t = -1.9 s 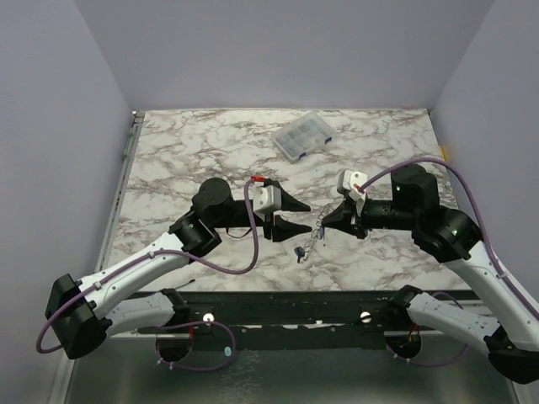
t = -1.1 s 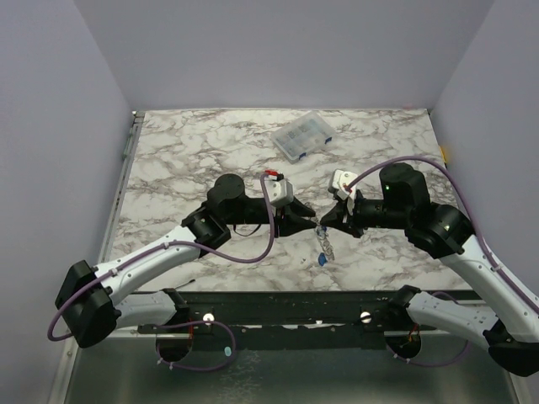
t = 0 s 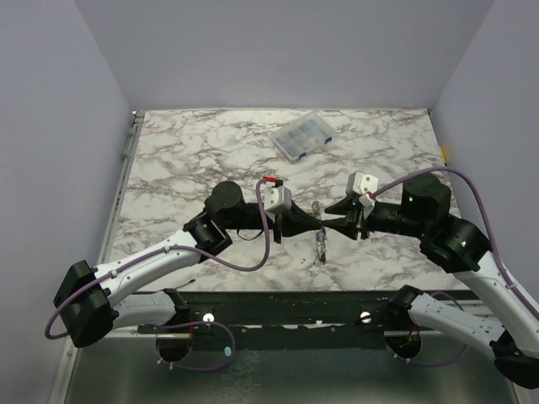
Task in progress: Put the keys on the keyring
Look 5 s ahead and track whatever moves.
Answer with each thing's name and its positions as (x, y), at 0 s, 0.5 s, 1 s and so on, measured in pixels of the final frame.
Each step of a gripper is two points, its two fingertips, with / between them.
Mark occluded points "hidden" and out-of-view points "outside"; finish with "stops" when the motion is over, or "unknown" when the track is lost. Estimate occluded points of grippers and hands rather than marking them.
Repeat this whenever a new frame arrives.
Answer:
metal keyring plate with tagged keys: (319, 231) (316, 232) (313, 232) (310, 232) (307, 232) (310, 231) (311, 231) (311, 235) (310, 237) (309, 233) (309, 232)
robot's left gripper: (322, 225)/(322, 225) (318, 226)/(318, 226) (315, 226)/(315, 226) (312, 226)/(312, 226) (312, 226)/(312, 226) (314, 222)/(314, 230) (316, 219)/(316, 226) (313, 224)/(313, 226) (315, 230)/(315, 230) (313, 229)/(313, 229) (311, 225)/(311, 225)
robot's right gripper: (322, 223)/(324, 212) (327, 224)/(329, 214) (319, 231)/(320, 220) (314, 228)/(315, 220) (312, 226)/(312, 226) (313, 223)/(313, 223) (314, 222)/(314, 222) (314, 228)/(314, 228) (315, 231)/(315, 231) (318, 226)/(321, 210) (321, 226)/(326, 207)

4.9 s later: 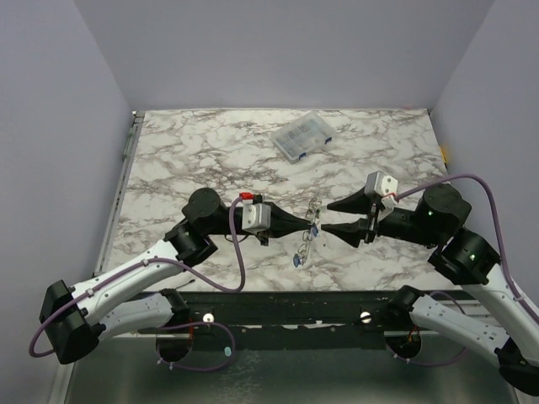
metal keyring plate with tagged keys: (309, 231) (308, 232) (307, 232) (304, 228) (303, 220) stops
robot's left gripper: (312, 225)/(312, 225) (310, 226)/(310, 226) (310, 226)/(310, 226) (309, 220)/(309, 220) (306, 209)/(306, 209) (308, 211)/(308, 211) (309, 214)/(309, 214) stops
robot's right gripper: (321, 226)/(326, 207) (314, 232)/(316, 214) (314, 225)/(314, 223) (312, 223)/(312, 222) (308, 222)/(310, 211) (311, 219)/(314, 204) (319, 217)/(322, 200) (312, 216)/(313, 202) (306, 219)/(307, 207) stops

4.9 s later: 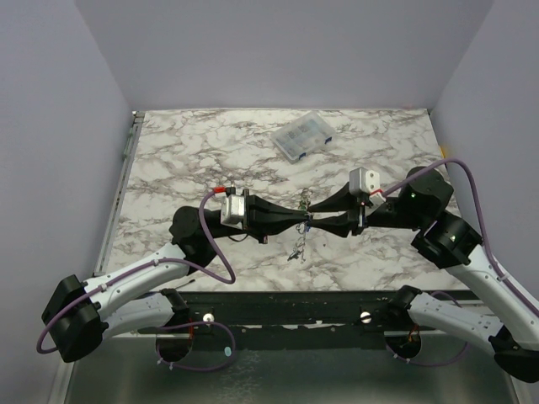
metal keyring plate with tagged keys: (302, 222) (301, 223) (300, 224) (298, 223) (304, 241) (315, 267) (317, 273) stops
robot's left gripper: (308, 216)/(308, 216) (307, 216)/(307, 216) (307, 215)/(307, 215) (306, 214)/(306, 214) (302, 208)/(303, 220) (300, 198)/(303, 213) (299, 231)/(306, 243) (316, 261)/(329, 281) (320, 263)/(335, 280) (322, 269)/(331, 283) (320, 266)/(323, 280)
robot's right gripper: (307, 221)/(308, 210) (307, 223)/(308, 210) (306, 219)/(308, 205) (305, 213)/(305, 213) (306, 213)/(306, 213) (312, 202)/(312, 202) (327, 220)/(345, 216) (353, 231)/(378, 240) (361, 231)/(384, 243) (361, 228)/(384, 239) (369, 215)/(392, 226)

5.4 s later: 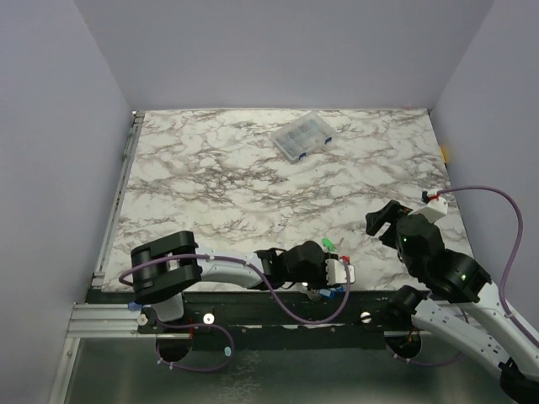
robot's left gripper: (335, 271)/(336, 281) (334, 276)/(334, 285) (332, 273)/(332, 282) (331, 269)/(332, 278) (331, 268)/(332, 275) (330, 265)/(331, 279) (325, 244)/(329, 258) (327, 268)/(330, 281) (328, 275)/(330, 283) (330, 273)/(332, 280) (331, 276)/(331, 276)
robot's right gripper: (369, 214)/(392, 223) (370, 214)/(393, 224) (370, 213)/(393, 222) (369, 212)/(392, 221) (369, 213)/(392, 221) (368, 213)/(391, 221) (344, 226)/(367, 230) (350, 233)/(375, 241) (352, 231)/(377, 240) stops

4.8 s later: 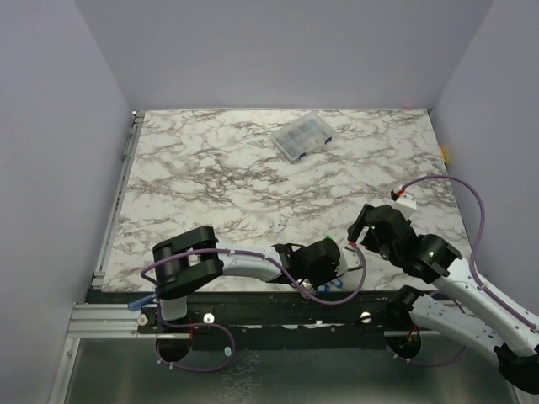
metal keyring plate with tagged keys: (315, 271) (318, 270) (326, 258) (326, 250) (316, 243) (308, 245) (308, 248) (308, 251) (305, 254) stops
robot's left gripper: (331, 276)/(331, 277) (332, 271)/(332, 271) (336, 251)/(336, 251) (329, 239)/(329, 239) (318, 232)/(318, 232) (313, 236)/(313, 236) (313, 237)/(313, 237) (314, 239)/(314, 239) stops
robot's right gripper: (351, 228)/(375, 237) (354, 220)/(377, 229) (354, 217)/(378, 223) (344, 218)/(359, 208) (320, 248)/(325, 225) (314, 245)/(318, 223) (312, 249)/(313, 231) (311, 253)/(310, 235) (310, 245)/(310, 241) (310, 246)/(310, 240) (308, 255)/(308, 240)

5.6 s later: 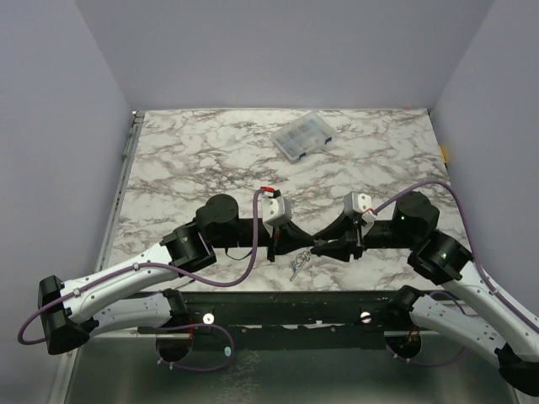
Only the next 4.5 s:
metal keyring plate with tagged keys: (304, 254) (300, 254) (306, 252) (310, 253) (312, 255) (308, 259) (311, 256) (313, 254) (309, 269) (304, 286)

